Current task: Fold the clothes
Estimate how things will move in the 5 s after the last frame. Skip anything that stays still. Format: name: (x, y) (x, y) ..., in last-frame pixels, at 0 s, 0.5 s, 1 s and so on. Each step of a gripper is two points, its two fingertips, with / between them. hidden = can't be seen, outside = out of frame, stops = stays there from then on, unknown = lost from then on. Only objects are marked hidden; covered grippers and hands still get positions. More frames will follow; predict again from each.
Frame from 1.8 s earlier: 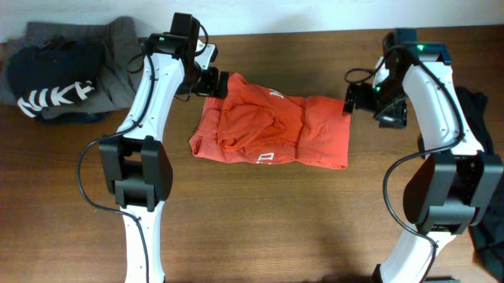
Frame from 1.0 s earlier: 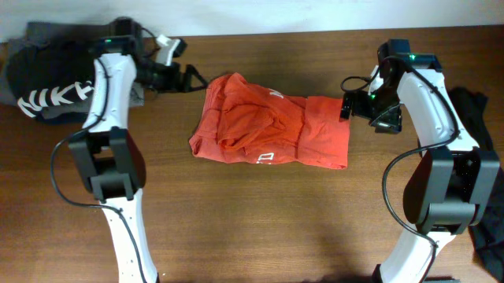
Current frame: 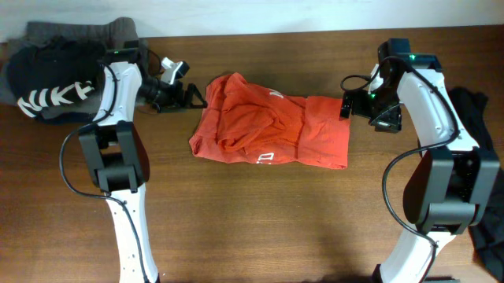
red t-shirt with white lettering: (271, 125) (271, 125) (272, 125) (272, 125) (272, 125) (256, 122) (233, 115) (233, 113) (245, 117) (257, 120) (263, 122)
robot's left gripper: (186, 109)/(207, 105) (211, 113)/(232, 112) (212, 113)/(233, 113) (224, 113)/(238, 114) (230, 113)/(231, 113) (213, 112)/(213, 112) (177, 93)/(177, 93) (210, 97)/(210, 97) (228, 85)/(228, 85) (261, 96)/(262, 97) (275, 106)/(284, 110)

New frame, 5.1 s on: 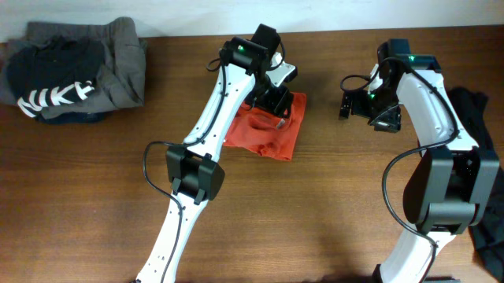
robot's left gripper: (270, 107)/(289, 115) (255, 92)/(283, 102) (210, 91)/(241, 94) (210, 100)/(242, 103) (239, 116)/(268, 124) (258, 129)/(259, 129) (267, 142)/(267, 142) (253, 129)/(268, 135) (204, 104)/(237, 102) (149, 105)/(181, 92) (149, 106)/(182, 93)
robot's right gripper: (340, 118)/(374, 128) (340, 118)/(374, 128) (340, 117)/(374, 128) (340, 117)/(374, 128) (340, 116)/(374, 126) (340, 116)/(374, 126) (340, 116)/(374, 126) (340, 114)/(373, 124) (302, 95)/(335, 99) (266, 99)/(291, 90) (266, 109)/(283, 100)

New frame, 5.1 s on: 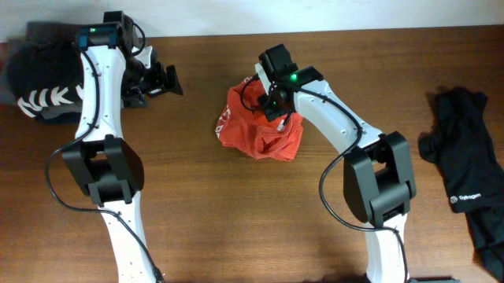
red t-shirt with white lettering: (261, 119) (265, 119) (278, 117) (289, 115) stops
robot's right gripper: (268, 109)/(282, 102) (296, 91)/(296, 90) (321, 100)/(324, 99) (321, 109)/(358, 103) (271, 114)/(303, 111) (262, 128)/(291, 115) (272, 131)/(286, 124) (284, 130)/(284, 129) (284, 150)/(307, 145) (313, 117)/(335, 122) (308, 130)/(317, 133)

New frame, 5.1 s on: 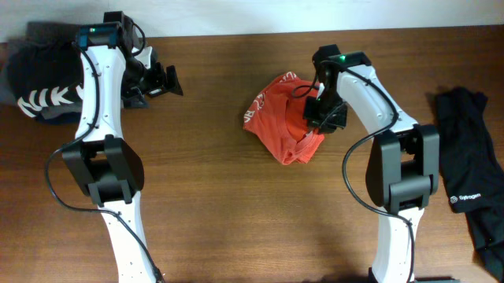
red t-shirt with white lettering: (287, 117) (297, 120) stops
robot's left gripper: (149, 106)/(182, 94) (149, 106)/(182, 94) (178, 92)/(210, 86) (164, 95)/(196, 86) (160, 98)/(193, 89) stops
robot's right gripper: (311, 130)/(318, 132) (330, 130)/(349, 136) (328, 101)/(351, 110) (278, 92)/(300, 97) (278, 102)/(296, 108) (282, 106)/(282, 106) (300, 117)/(301, 117) (295, 117)/(330, 123) (295, 94)/(320, 104) (308, 100)/(331, 112) (323, 101)/(331, 105)

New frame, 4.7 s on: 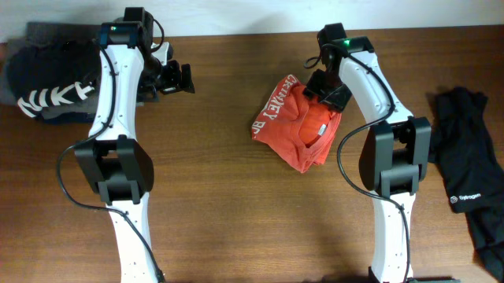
red t-shirt with white lettering: (298, 123) (301, 122) (306, 121) (306, 121) (306, 121) (306, 121) (307, 124) (308, 128) (310, 132) (310, 132) (315, 135)
robot's left gripper: (160, 100)/(193, 91) (160, 100)/(193, 91) (160, 100)/(193, 91) (211, 77)/(241, 82) (260, 103)/(284, 112) (264, 108)/(287, 116) (269, 125)/(281, 128) (287, 134)/(287, 134) (273, 134)/(296, 132) (269, 116)/(293, 120) (288, 122)/(308, 126)
robot's right gripper: (312, 99)/(330, 108) (335, 102)/(342, 105) (360, 100)/(383, 107) (351, 91)/(387, 103) (356, 90)/(392, 103) stops

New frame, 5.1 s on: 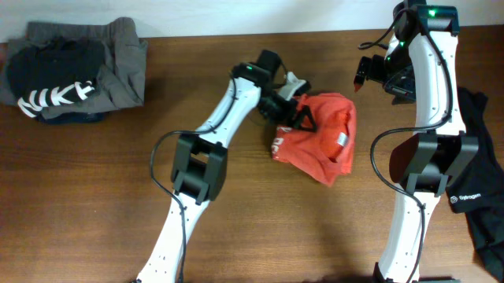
red t-shirt with white lettering: (317, 136) (330, 143) (307, 112) (251, 74) (205, 42) (167, 39) (156, 25) (106, 30) (67, 36) (68, 47) (68, 51)
robot's left gripper: (297, 125)/(317, 130) (314, 137)/(315, 138) (289, 109)/(290, 109) (232, 73)/(233, 73) (187, 29)/(189, 30) (148, 26)/(150, 26) (134, 6)/(136, 6) (83, 12)/(85, 12) (38, 25)/(40, 24) (37, 56)/(59, 42) (38, 74)/(59, 47)

